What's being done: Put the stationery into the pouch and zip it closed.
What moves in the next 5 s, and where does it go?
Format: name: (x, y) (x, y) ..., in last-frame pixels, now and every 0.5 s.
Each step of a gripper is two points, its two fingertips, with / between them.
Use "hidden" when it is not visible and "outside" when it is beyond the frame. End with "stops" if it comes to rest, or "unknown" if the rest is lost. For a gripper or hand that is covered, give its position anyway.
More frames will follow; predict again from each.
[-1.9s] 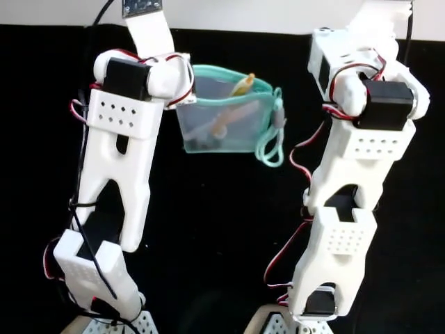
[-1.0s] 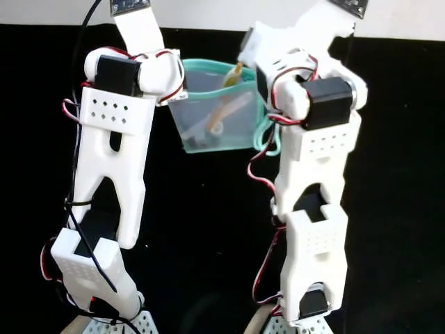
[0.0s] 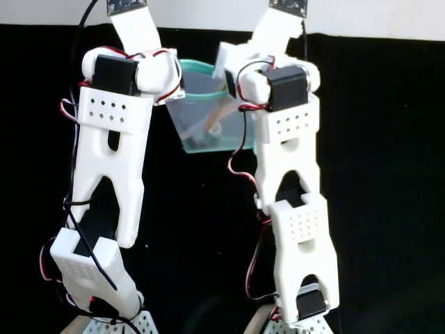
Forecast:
translucent teal zipper pouch: (215, 107) (211, 106) (211, 104) (211, 104) (210, 104) (208, 104) (207, 103) (208, 102) (215, 102) (228, 103) (237, 106)
orange pen: (223, 97) (218, 97) (218, 95) (218, 95) (216, 95) (214, 95) (212, 93) (212, 93) (221, 95) (234, 100) (241, 111)
white and green marker: (210, 134) (208, 134) (209, 132) (209, 132) (208, 132) (207, 132) (208, 132) (208, 131) (213, 130) (222, 128) (232, 130)
left gripper: (169, 95)/(170, 88) (163, 94)/(163, 88) (165, 94)/(165, 88) (165, 94)/(165, 88) (162, 94)/(163, 87) (160, 93)/(160, 87) (159, 93)/(160, 87) (161, 92)/(161, 86) (169, 92)/(170, 86) (182, 92)/(183, 86) (193, 93)/(195, 87)
right gripper: (222, 68)/(241, 68) (208, 71)/(227, 70) (201, 61)/(221, 61) (201, 61)/(221, 61) (204, 62)/(223, 62) (206, 62)/(226, 62) (201, 54)/(221, 56) (219, 43)/(240, 46) (270, 47)/(289, 50) (330, 59)/(346, 62) (377, 70)/(391, 72)

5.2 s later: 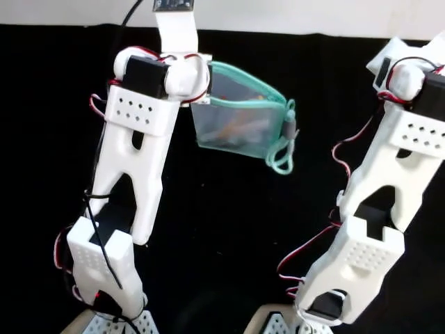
orange pen: (236, 125) (232, 134) stops
right gripper: (375, 72)/(389, 75) (365, 70)/(380, 73) (345, 69)/(362, 72) (326, 116)/(350, 115) (309, 143)/(340, 141) (294, 155)/(330, 154) (280, 147)/(322, 150) (280, 148)/(323, 154) (280, 149)/(322, 156) (280, 143)/(320, 151) (280, 135)/(319, 141)

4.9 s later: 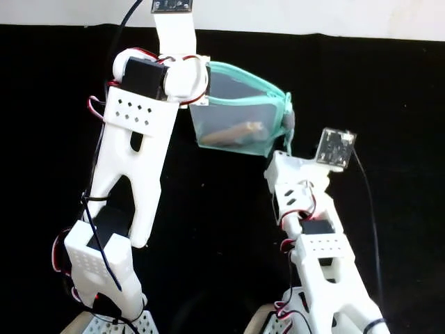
translucent teal zipper pouch: (236, 109) (237, 111) (237, 110) (234, 107) (233, 106) (238, 107) (238, 109) (238, 109) (239, 109) (248, 107) (262, 111)
orange pen: (232, 133) (232, 134) (232, 133) (231, 132) (230, 131) (232, 132) (232, 134) (232, 134) (232, 134) (248, 132) (265, 134)
white and green marker: (238, 138) (238, 140) (238, 139) (237, 137) (237, 136) (239, 137) (239, 139) (239, 139) (240, 139) (255, 136) (271, 139)
left gripper: (193, 97)/(195, 90) (195, 97)/(197, 91) (194, 97)/(196, 91) (191, 96)/(192, 90) (189, 95)/(191, 89) (195, 97)/(196, 91) (196, 98)/(197, 92) (196, 98)/(197, 92) (196, 98)/(198, 92) (202, 99)/(203, 93) (214, 103)/(216, 96)
right gripper: (280, 134)/(318, 141) (284, 136)/(321, 141) (290, 123)/(314, 130) (287, 116)/(303, 121) (289, 110)/(298, 113) (302, 111)/(309, 111) (313, 134)/(320, 134) (326, 96)/(333, 96) (331, 35)/(341, 34) (320, 6)/(330, 4) (288, 9)/(299, 6)

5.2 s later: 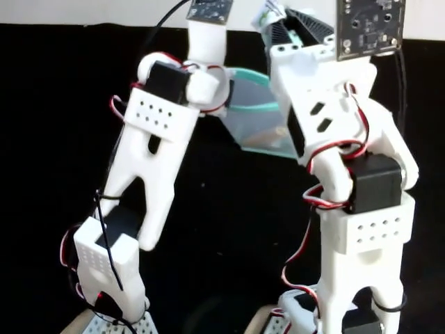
translucent teal zipper pouch: (266, 113) (270, 113) (273, 115) (253, 117) (253, 116) (254, 116) (255, 117) (256, 117) (253, 117) (249, 116) (243, 117)
orange pen: (268, 136) (270, 136) (273, 134) (244, 136) (243, 135) (245, 134) (246, 134) (248, 134) (242, 133) (234, 132) (226, 131)
white and green marker: (274, 141) (277, 141) (280, 137) (250, 137) (250, 136) (250, 136) (251, 136) (252, 136) (243, 140) (231, 144) (222, 148)
left gripper: (218, 104)/(220, 98) (223, 106)/(225, 100) (226, 118)/(232, 99) (199, 99)/(153, 78) (201, 113)/(158, 91) (220, 121)/(176, 95) (242, 128)/(198, 97) (265, 134)/(220, 98) (257, 131)/(226, 105) (243, 126)/(229, 114) (228, 125)/(223, 120)
right gripper: (275, 12)/(287, 9) (277, 9)/(287, 6) (293, 3)/(304, 1) (291, 3)/(301, 1) (291, 3)/(301, 1) (292, 3)/(302, 1) (293, 3)/(303, 1) (294, 3)/(304, 1) (295, 3)/(306, 1) (297, 3)/(307, 1) (312, 2)/(322, 1)

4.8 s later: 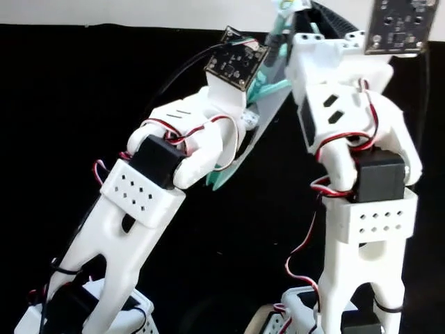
translucent teal zipper pouch: (247, 116) (236, 118) (226, 119) (239, 115) (319, 111) (318, 108) (300, 99) (273, 101) (245, 106) (231, 109) (231, 113)
orange pen: (229, 131) (222, 130) (215, 130) (232, 127) (301, 119) (299, 120) (289, 118) (273, 126) (256, 136) (240, 143) (238, 147)
white and green marker: (225, 147) (217, 150) (209, 152) (225, 143) (308, 117) (308, 120) (300, 117) (277, 123) (250, 132) (232, 137) (232, 143)
left gripper: (235, 123)/(230, 118) (217, 127)/(212, 122) (200, 130)/(196, 124) (183, 131)/(178, 124) (157, 143)/(151, 132) (155, 142)/(149, 131) (156, 138)/(145, 125) (151, 136)/(131, 122) (144, 134)/(114, 119) (137, 132)/(103, 119) (131, 132)/(92, 116)
right gripper: (301, 3)/(311, 1) (327, 1)/(337, 0) (346, 0)/(355, 0) (357, 2)/(364, 3) (443, 9)/(444, 12) (417, 1)/(424, 2) (377, 0)/(387, 0) (321, 0)/(331, 0) (262, 0)/(272, 0) (240, 0)/(250, 0) (245, 0)/(255, 0)

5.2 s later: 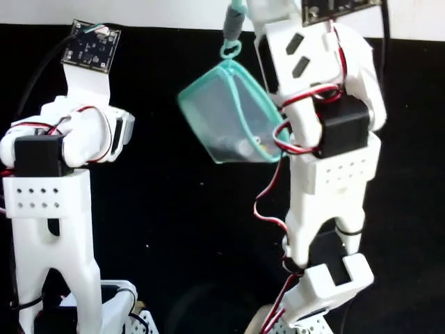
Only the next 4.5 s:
translucent teal zipper pouch: (233, 115) (227, 118) (189, 146) (185, 142) (203, 116) (221, 96) (235, 98) (245, 98) (237, 92) (229, 86)
orange pen: (241, 148) (245, 141) (212, 171) (200, 171) (202, 151) (206, 135) (218, 132) (227, 130) (219, 129) (211, 128)
white and green marker: (236, 148) (237, 143) (205, 163) (197, 160) (203, 142) (211, 127) (224, 124) (232, 122) (226, 122) (219, 123)
left gripper: (129, 132)/(86, 115) (131, 135)/(88, 118) (132, 138)/(90, 117) (139, 139)/(97, 115) (152, 139)/(109, 113) (167, 141)/(125, 113) (198, 153)/(161, 122) (222, 159)/(189, 127) (219, 145)/(188, 116) (215, 130)/(187, 104)
right gripper: (248, 0)/(258, 0) (246, 0)/(257, 0) (178, 0)/(188, 0) (183, 0)/(193, 0) (238, 0)/(248, 0) (285, 0)/(294, 0) (296, 0)/(306, 0) (305, 0)/(315, 0) (300, 0)/(309, 0) (294, 0)/(304, 0)

